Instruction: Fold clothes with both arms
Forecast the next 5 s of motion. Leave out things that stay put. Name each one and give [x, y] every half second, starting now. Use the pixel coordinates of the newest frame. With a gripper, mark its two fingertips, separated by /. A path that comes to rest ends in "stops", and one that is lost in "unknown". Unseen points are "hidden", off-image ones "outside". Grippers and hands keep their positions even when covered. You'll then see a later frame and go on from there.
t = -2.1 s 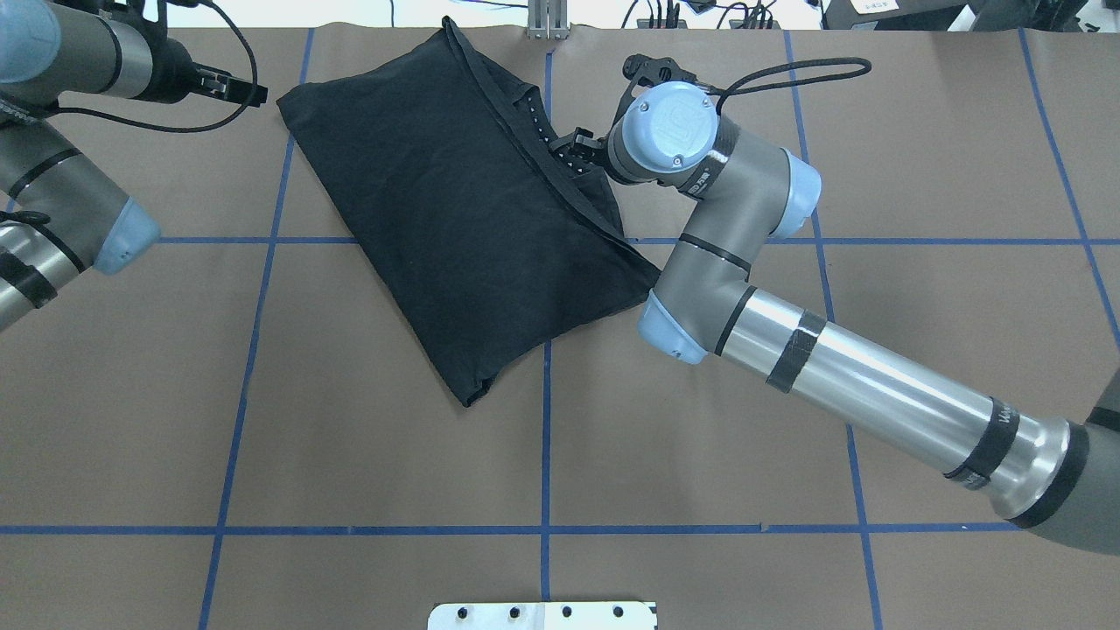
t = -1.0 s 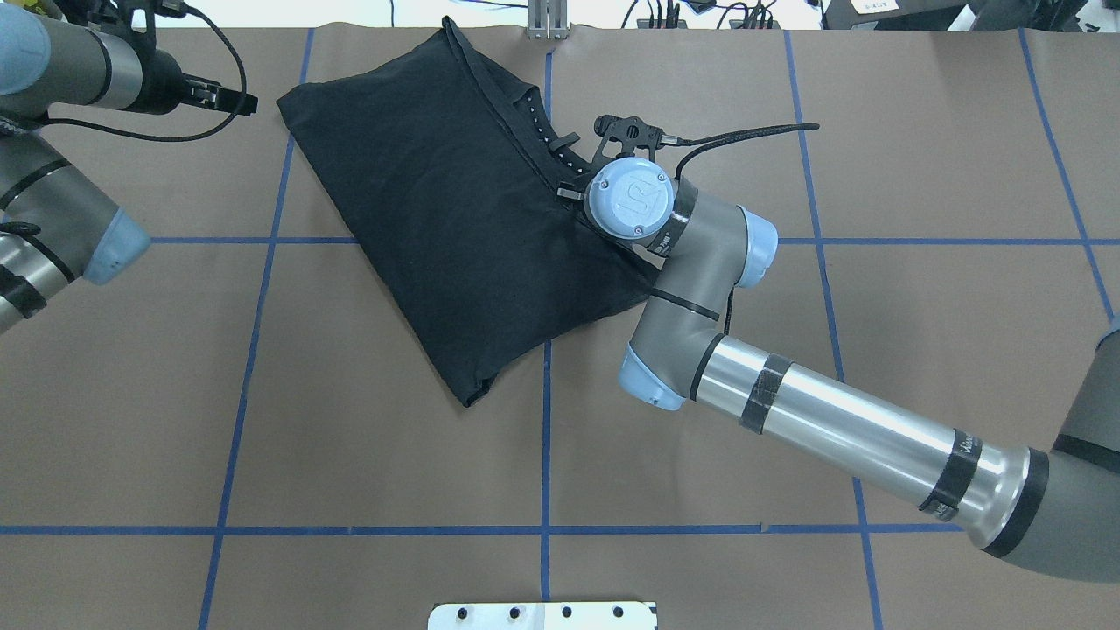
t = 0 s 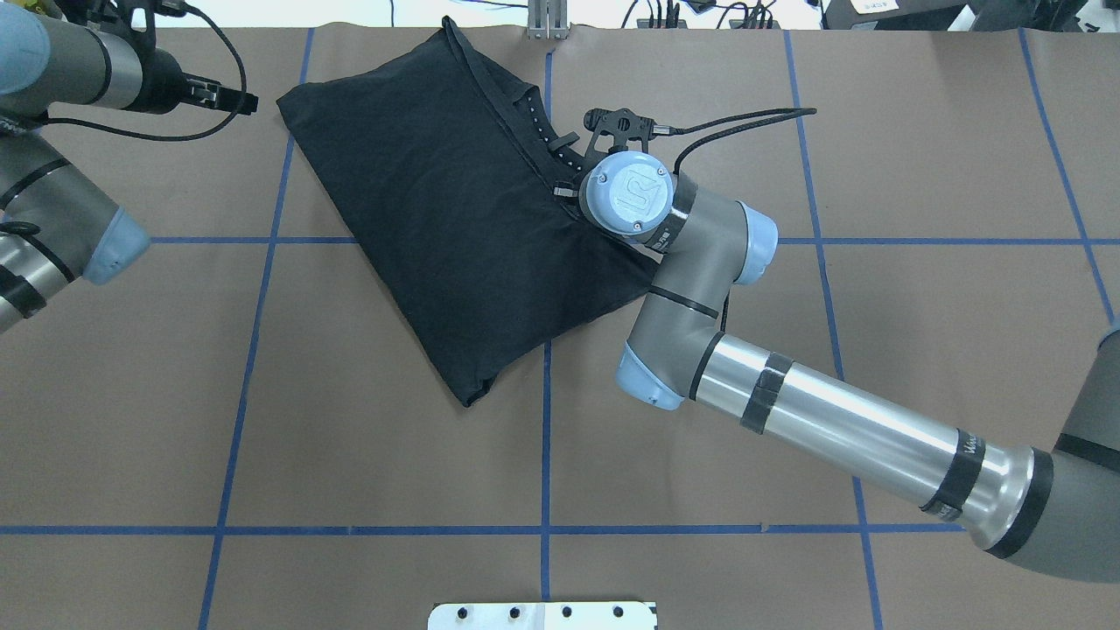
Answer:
black shirt: [473, 207] [485, 241] [498, 276] [512, 295] stops
robot's left gripper: [198, 86]/[255, 104] [202, 89]/[259, 106] [215, 97]/[271, 113] [221, 96]/[277, 113] [234, 106]/[289, 121] [240, 109]/[294, 124] [241, 111]/[295, 126] stops
robot's right gripper: [592, 201]/[594, 202] [605, 248]/[607, 249] [609, 325]/[611, 325] [622, 356]/[625, 356] [600, 323]/[654, 328] [585, 318]/[649, 315] [594, 340]/[657, 331] [591, 358]/[652, 348] [607, 365]/[658, 352] [654, 347]/[699, 330] [692, 324]/[742, 306]

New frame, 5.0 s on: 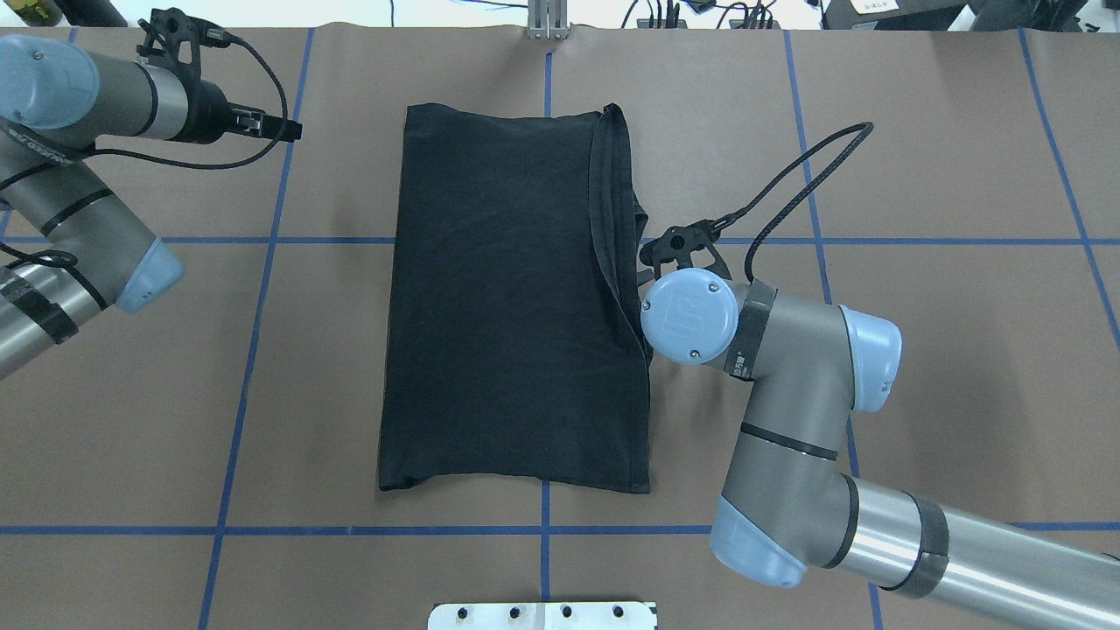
robot's left gripper: [246, 117]/[299, 132] [246, 117]/[300, 132] [252, 123]/[306, 138] [254, 125]/[307, 140] [254, 125]/[308, 140] [275, 132]/[329, 143] [318, 221]/[370, 230] [332, 336]/[385, 344] [338, 397]/[398, 406] [351, 442]/[409, 451] [366, 451]/[406, 456]
robot's right gripper: [694, 326]/[743, 308] [614, 272]/[678, 258] [598, 266]/[658, 254] [616, 265]/[675, 252] [668, 237]/[728, 220] [668, 222]/[733, 211] [671, 239]/[741, 237] [665, 268]/[737, 271] stops

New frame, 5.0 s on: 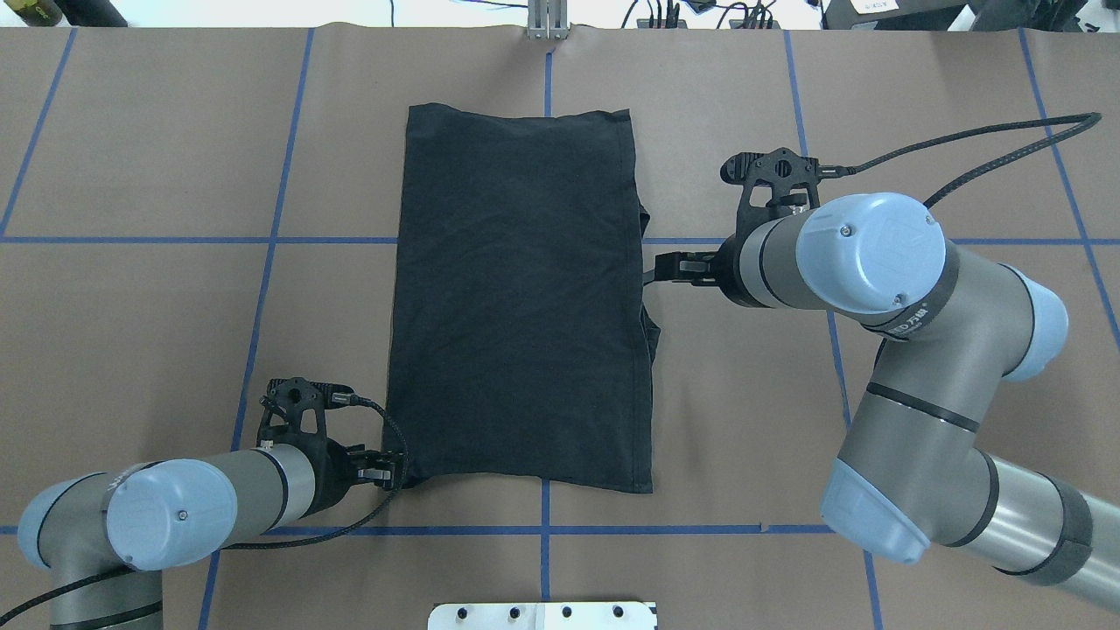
robot's left gripper: [366, 450]/[406, 456] [378, 456]/[417, 462] [379, 458]/[415, 463] [382, 460]/[414, 464] [400, 465]/[401, 465] [403, 465]/[404, 465] stops
robot's right gripper: [671, 273]/[743, 276] [671, 273]/[742, 276] [671, 273]/[742, 276] [670, 274]/[741, 278] [669, 275]/[740, 278] [647, 297]/[718, 308] [605, 386]/[672, 405] [581, 418]/[645, 438] [581, 417]/[641, 436] [584, 413]/[632, 431] [581, 410]/[628, 429]

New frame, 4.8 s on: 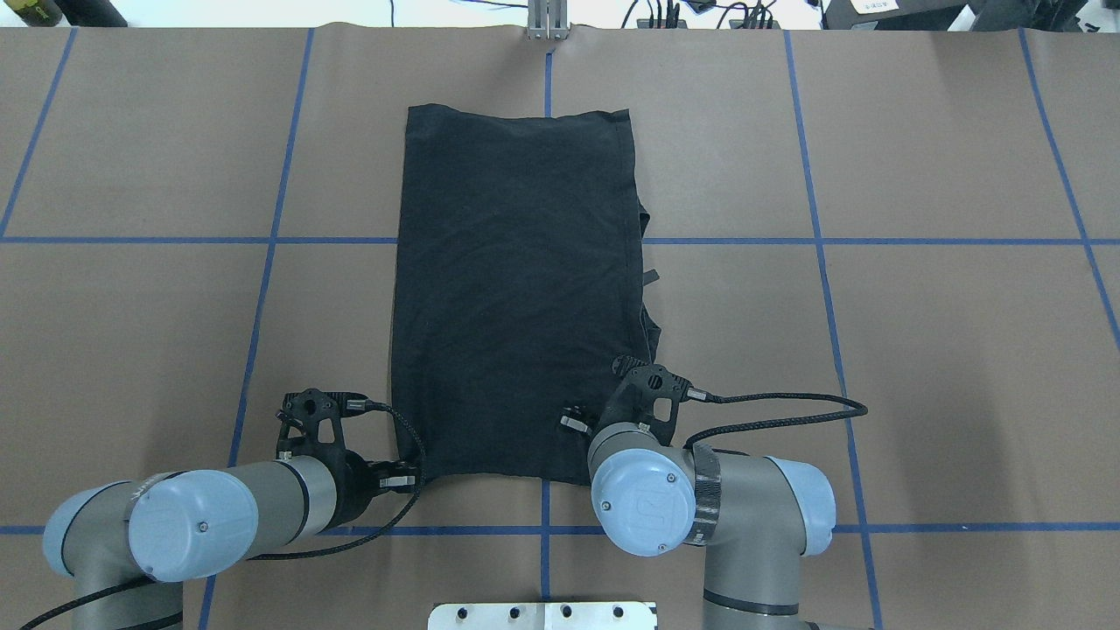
black shirt: [518, 297] [518, 297] [518, 296] [518, 294] [522, 326] [537, 362] [543, 356] [543, 321] [543, 299] [544, 291] [544, 287]
robot's left gripper: [409, 466]/[409, 466] [410, 466]/[410, 466] [411, 466]/[412, 466] [417, 473]/[418, 473] [420, 479]/[421, 479] [416, 488]/[416, 488] [403, 437]/[404, 438] [422, 332]/[422, 332] [423, 248]/[423, 248] [420, 221]/[421, 221] [421, 217]/[422, 217]
robot's right gripper: [583, 412]/[632, 431] [583, 408]/[611, 420] [595, 409]/[598, 410] [597, 377]/[601, 378] [601, 392]/[605, 393] [606, 468]/[610, 470] [620, 413]/[624, 415] [613, 335]/[616, 336] [619, 270]/[622, 271] [605, 231]/[608, 233] [602, 211]/[605, 212]

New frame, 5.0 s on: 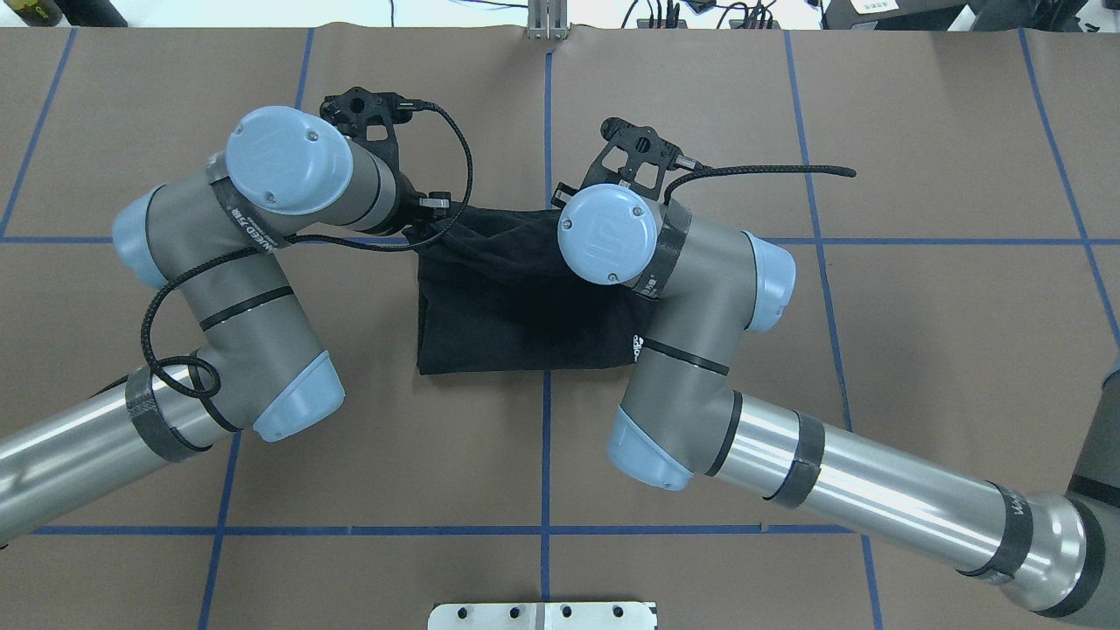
black shirt: [544, 287] [544, 285] [547, 281] [549, 278] [549, 277] [549, 277] [549, 277] [549, 270] [550, 263] stops
robot's left gripper: [421, 217]/[421, 217] [428, 215]/[429, 215] [428, 215]/[429, 214] [400, 186]/[430, 188] [312, 141]/[374, 160] [298, 146]/[359, 166] [297, 146]/[358, 166] [296, 143]/[357, 164] [292, 146]/[354, 166] [317, 171]/[380, 180] [399, 239]/[444, 241]
robot's right gripper: [602, 211]/[606, 213] [598, 204]/[601, 205] [609, 197]/[612, 198] [581, 161]/[618, 177] [549, 168]/[611, 192] [542, 249]/[576, 258] [565, 266]/[565, 266] [598, 197]/[598, 197] [603, 116]/[603, 116] [602, 96]/[612, 100] [652, 119]/[710, 126]

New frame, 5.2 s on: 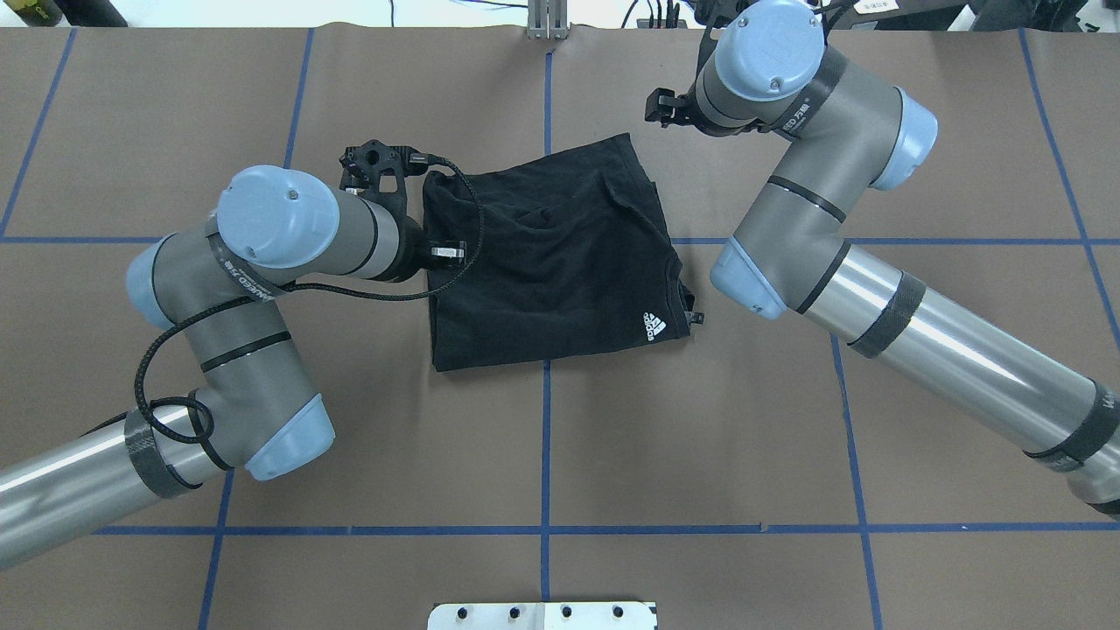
robot's left gripper: [440, 261]/[455, 262] [473, 259]/[473, 259] [476, 225]/[477, 225] [426, 141]/[427, 141] [393, 114]/[394, 114] [292, 114]/[345, 131] [89, 87]/[150, 125] outside outside outside outside
robot's right gripper: [668, 122]/[733, 128] [700, 125]/[765, 127] [711, 126]/[777, 126] [713, 126]/[778, 126] [731, 127]/[796, 128] [843, 146]/[909, 143] [1048, 178]/[1114, 164] outside outside outside outside

